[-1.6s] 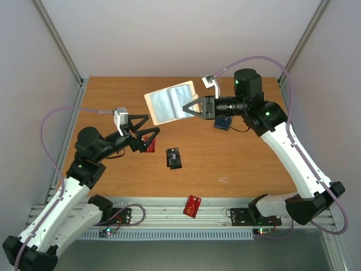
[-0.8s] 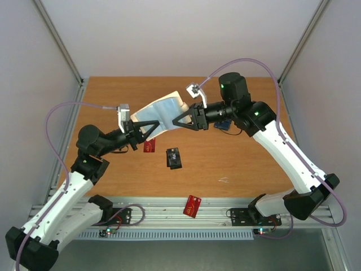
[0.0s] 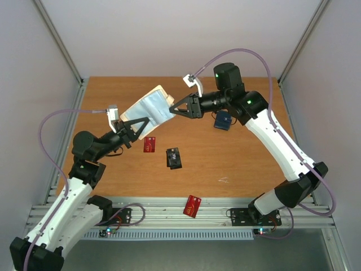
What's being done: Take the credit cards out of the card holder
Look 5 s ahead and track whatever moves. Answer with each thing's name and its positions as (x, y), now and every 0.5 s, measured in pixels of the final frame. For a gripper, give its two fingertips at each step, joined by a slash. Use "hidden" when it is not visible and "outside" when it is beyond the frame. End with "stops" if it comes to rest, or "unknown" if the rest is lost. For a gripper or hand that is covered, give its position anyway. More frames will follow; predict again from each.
beige card holder with clear sleeves: (148, 112) (149, 111) (148, 113) (147, 121) (149, 122) (149, 120) (150, 118) (154, 115) (156, 114) (152, 115) (151, 117)
robot's left gripper: (147, 118)/(147, 118) (146, 118)/(147, 118) (141, 114)/(148, 122) (144, 117)/(144, 117) (144, 118)/(144, 118) (143, 117)/(143, 117) (142, 117)/(144, 117) (134, 119)/(144, 123) (142, 116)/(151, 121) (148, 120)/(148, 120) (127, 126)/(128, 126)
robot's right gripper: (170, 111)/(171, 108) (157, 119)/(158, 117) (161, 117)/(161, 116) (158, 132)/(159, 124) (162, 124)/(165, 114) (153, 128)/(157, 118) (156, 121)/(156, 121) (170, 113)/(170, 113) (166, 117)/(166, 116) (162, 118)/(163, 115) (169, 117)/(174, 112)

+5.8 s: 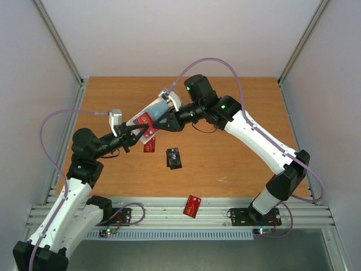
beige card holder with clear sleeves: (151, 119) (151, 120) (150, 121) (153, 120) (156, 119) (158, 118) (159, 119) (132, 116) (115, 118) (106, 122) (111, 128)
red VIP credit card: (146, 125) (147, 126) (147, 128) (152, 124) (156, 122) (162, 120) (169, 118) (175, 106) (166, 115) (152, 134) (149, 138)
robot's left gripper: (147, 125)/(148, 125) (148, 126)/(148, 126) (149, 127)/(149, 128) (150, 128)/(151, 131) (150, 129)/(151, 132) (151, 130)/(151, 131) (151, 130)/(151, 131) (137, 120)/(138, 121) (105, 128)/(106, 128) (106, 132)/(106, 131) (110, 135)/(111, 135)
robot's right gripper: (153, 127)/(154, 124) (155, 127)/(155, 127) (153, 128)/(153, 128) (160, 124)/(160, 124) (165, 121)/(165, 121) (169, 120)/(169, 120) (176, 120)/(176, 120) (185, 104)/(185, 104) (156, 125)/(156, 125) (152, 136)/(152, 136) (154, 129)/(162, 132)

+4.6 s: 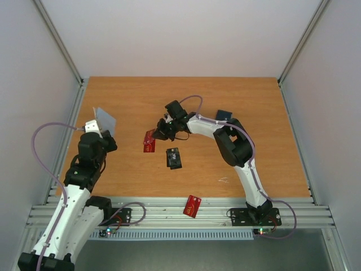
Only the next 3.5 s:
beige card holder with clear sleeves: (105, 123) (112, 129) (115, 134) (125, 147) (129, 151) stops
robot's left gripper: (106, 132)/(107, 132) (111, 137)/(112, 136) (115, 138)/(116, 137) (118, 147)/(118, 147) (92, 136)/(111, 138) (98, 122)/(119, 122) (103, 129)/(123, 128) (106, 124)/(126, 124)
robot's right gripper: (152, 137)/(153, 137) (157, 122)/(165, 124) (214, 103)/(225, 103) (236, 102)/(248, 102) (237, 108)/(255, 106) (246, 130)/(267, 129) (239, 134)/(258, 132) (236, 126)/(255, 122)

